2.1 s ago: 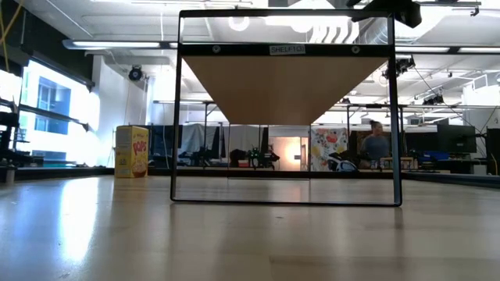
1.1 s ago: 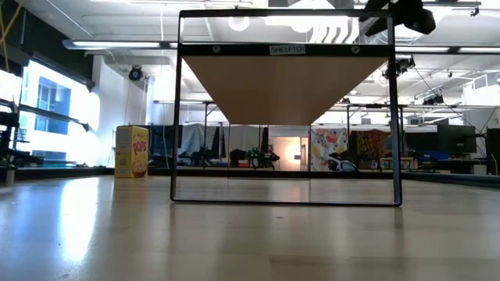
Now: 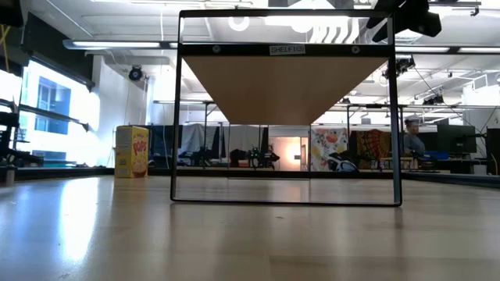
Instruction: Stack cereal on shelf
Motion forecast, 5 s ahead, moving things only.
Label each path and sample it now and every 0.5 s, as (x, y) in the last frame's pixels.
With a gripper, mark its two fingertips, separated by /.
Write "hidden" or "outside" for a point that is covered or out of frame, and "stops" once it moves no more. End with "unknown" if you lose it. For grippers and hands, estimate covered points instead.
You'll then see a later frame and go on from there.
blue Rice Krispies box: hidden hidden hidden hidden (225, 10) (257, 29) (259, 41) (260, 48) stops
robot's left gripper: outside outside outside outside outside (255, 41)/(256, 34) (253, 45)/(256, 36) (254, 40)/(258, 28) outside (224, 27)/(224, 26) (229, 53)/(229, 53)
robot's right gripper: (367, 28)/(373, 40) (367, 29)/(373, 40) (367, 29)/(373, 41) (364, 30)/(372, 42) (357, 23)/(364, 34) outside outside outside outside (298, 5)/(300, 11) (277, 43)/(277, 43)

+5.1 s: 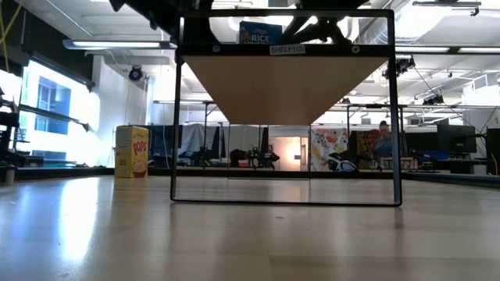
robot's left gripper: (228, 58)/(228, 57) (246, 65)/(246, 65) (250, 64)/(250, 64) (226, 56)/(226, 56) (210, 22)/(210, 22) (210, 20)/(210, 20) (211, 14)/(211, 14) stops
robot's right gripper: (276, 48)/(276, 48) (279, 63)/(279, 63) (284, 68)/(284, 68) (342, 44)/(342, 44) (474, 28)/(484, 45) outside outside outside outside outside outside

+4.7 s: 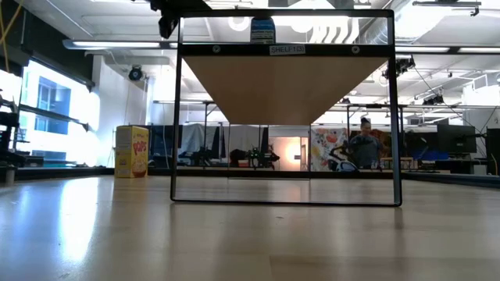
blue Rice Krispies box: hidden hidden (334, 7) (328, 29) (326, 37) (313, 46) (305, 50) stops
robot's left gripper: (211, 13)/(211, 13) (211, 12)/(211, 12) outside outside outside outside outside outside outside outside outside
robot's right gripper: outside outside outside (320, 30)/(331, 34) (317, 37)/(328, 41) (308, 36)/(333, 45) (308, 21)/(333, 34) (329, 3)/(346, 15) (370, 51)/(371, 51) (332, 75)/(332, 75) (321, 67)/(321, 67)

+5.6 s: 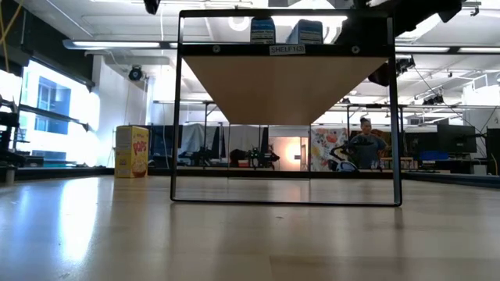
yellow Corn Pops box: (131, 151) (131, 151) (131, 151) (131, 151) (131, 151) (131, 151) (131, 151) (131, 151) (130, 123) (137, 69) (176, 12)
robot's left gripper: outside outside (153, 28)/(158, 16) (124, 91)/(143, 90) (120, 108)/(142, 110) (123, 128)/(144, 126) (125, 138)/(146, 138) (126, 144)/(144, 144) (128, 127)/(139, 127) (132, 73)/(140, 67) outside
robot's right gripper: (321, 62)/(321, 62) (327, 51)/(327, 51) (340, 37)/(340, 37) (344, 47)/(344, 47) stops

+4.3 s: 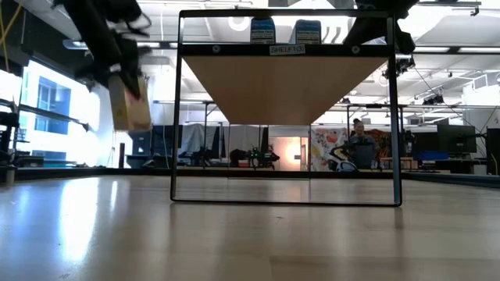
yellow Corn Pops box: (130, 102) (147, 20) (219, 0) (234, 10) (249, 20) (253, 26) stops
robot's left gripper: (128, 98)/(138, 95) (147, 21)/(150, 7) outside outside (260, 8)/outside (260, 11)/outside outside outside (230, 12)/(230, 12) (226, 36)/(226, 36) (229, 50)/(229, 50)

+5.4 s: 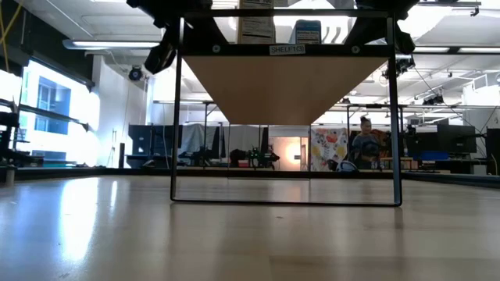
robot's left gripper: (232, 57)/(232, 57) (234, 64)/(234, 64) (223, 53)/(223, 53) (232, 45)/(232, 45) (233, 47)/(233, 47) (235, 51)/(235, 51) (227, 52)/(227, 52) outside outside outside outside
robot's right gripper: (343, 49)/(343, 49) (343, 49)/(343, 49) (343, 49)/(343, 49) (343, 50)/(343, 50) (343, 50)/(343, 50) (343, 50)/(343, 50) (343, 50)/(343, 50) (337, 41)/(337, 41) (330, 24)/(330, 24) (332, 24)/(332, 24) (339, 34)/(339, 34)

